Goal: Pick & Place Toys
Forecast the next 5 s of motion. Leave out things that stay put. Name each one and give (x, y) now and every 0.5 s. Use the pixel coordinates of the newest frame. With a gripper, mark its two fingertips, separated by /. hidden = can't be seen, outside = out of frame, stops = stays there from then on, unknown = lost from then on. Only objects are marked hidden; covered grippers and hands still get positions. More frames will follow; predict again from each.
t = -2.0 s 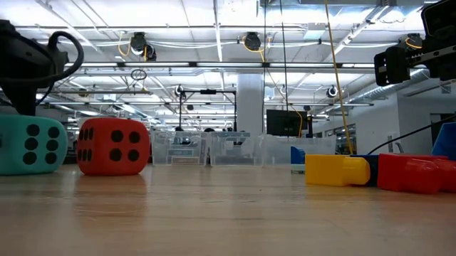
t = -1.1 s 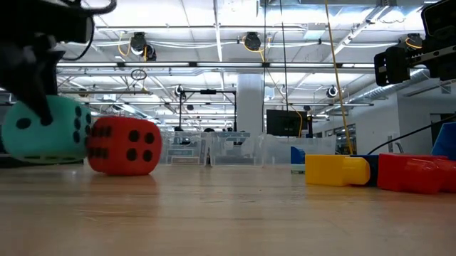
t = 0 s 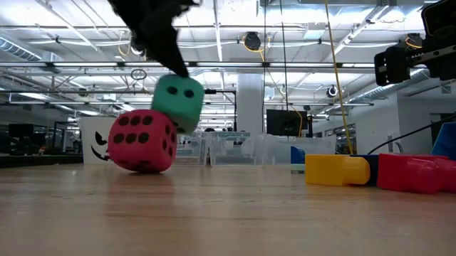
teal foam die: (177, 104) (134, 145) (150, 146) (145, 147) (144, 147) (145, 148) (147, 148) (163, 118) (208, 91) (232, 119) (229, 142)
red foam die: (142, 141) hidden (0, 138) stops
robot's left gripper: (176, 85)/(176, 85) (187, 150)/(187, 150) (182, 75)/(182, 74) (134, 98)/(150, 96) (148, 107)/(149, 113) (149, 133)/(146, 155) (148, 144)/(148, 160) (157, 108)/(160, 112) (207, 71)/(210, 73) (232, 99)/(235, 104) (234, 123)/(235, 128)

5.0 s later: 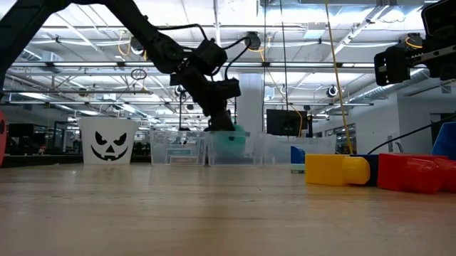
red foam die: (0, 139) (0, 139) (0, 139) (0, 139) (0, 139) (0, 139) (26, 132) (72, 138) (95, 144) (115, 146) (134, 146)
robot's left gripper: (234, 123)/(235, 128) (234, 123)/(236, 129) (223, 95)/(231, 108) (181, 55)/(187, 51) (30, 74)/(33, 60) outside (130, 87)/(130, 86) (127, 63)/(128, 62) (78, 116)/(78, 116) (130, 121)/(131, 121) (142, 106)/(142, 105)
robot's right gripper: (447, 32)/(389, 58) (448, 32)/(389, 58) (447, 32)/(389, 58) (448, 32)/(389, 58) (447, 32)/(389, 58) (448, 32)/(389, 58) (448, 32)/(389, 58) (447, 34)/(389, 59) (448, 34)/(389, 59) (447, 34)/(389, 59) (424, 17)/(375, 37)

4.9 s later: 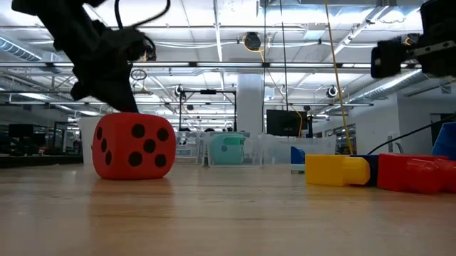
red foam die: (134, 146) (134, 146) (142, 146) (160, 146) (160, 146) (166, 146) (193, 140) (208, 113) (222, 86) (226, 72) (231, 103)
robot's left gripper: (140, 115)/(141, 115) (114, 106)/(114, 106) (110, 132)/(110, 131) (146, 98)/(143, 76) (118, 136)/(135, 87) (144, 137)/(163, 108) (165, 159)/(177, 142) (178, 146)/(183, 138) (207, 73)/(208, 69) (222, 43)/(223, 43) (228, 85)/(228, 86)
robot's right gripper: (427, 31)/(377, 52) outside (356, 4)/(340, 35) (342, 8)/(325, 37) (345, 4)/(323, 32) stops

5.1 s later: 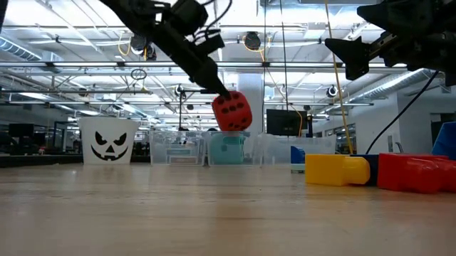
red foam die: (232, 112) (227, 120) (226, 128) (226, 137) (226, 145) stops
robot's left gripper: (229, 92)/(229, 92) (223, 102)/(223, 102) (225, 120)/(225, 120) (227, 119)/(226, 125) (216, 59)/(218, 54) (153, 55)/(149, 42) (137, 72)/(131, 58) (129, 85)/(127, 76) (122, 77)/(115, 65) stops
robot's right gripper: (345, 7)/(323, 35) (345, 7)/(323, 35) (345, 7)/(323, 35) (345, 7)/(323, 35) (345, 10)/(323, 38) outside/(321, 22) outside/(313, 19) (309, 29)/(304, 52) (321, 49)/(324, 67) (344, 123)/(361, 126) (345, 152)/(362, 152)

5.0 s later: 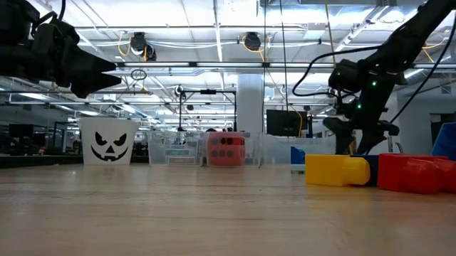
green toy block: hidden hidden hidden hidden hidden (348, 131) (299, 106) (281, 137) (278, 154) stops
robot's right gripper: (345, 152)/(362, 152) (357, 156)/(370, 155) (359, 143)/(373, 143) (368, 155)/(387, 155) (376, 161)/(388, 161) (346, 129)/(354, 134) (290, 99)/(295, 102) (283, 140)/(290, 141) (283, 125)/(292, 126) (352, 97)/(359, 101) (409, 133)/(425, 136)

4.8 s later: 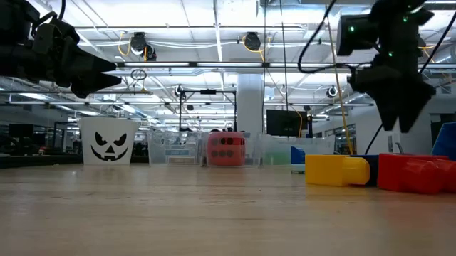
orange toy block: hidden hidden hidden (368, 159) (302, 107) (287, 125) (287, 151) (286, 156) stops
robot's right gripper: (390, 118)/(405, 121) (394, 146)/(407, 152) (381, 151)/(388, 155) (374, 151)/(376, 152) (295, 90)/(296, 92) (297, 140)/(299, 140) (294, 139)/(300, 140) (324, 96)/(330, 103) (411, 103)/(423, 109) (441, 139)/(455, 142) (391, 126)/(397, 138)

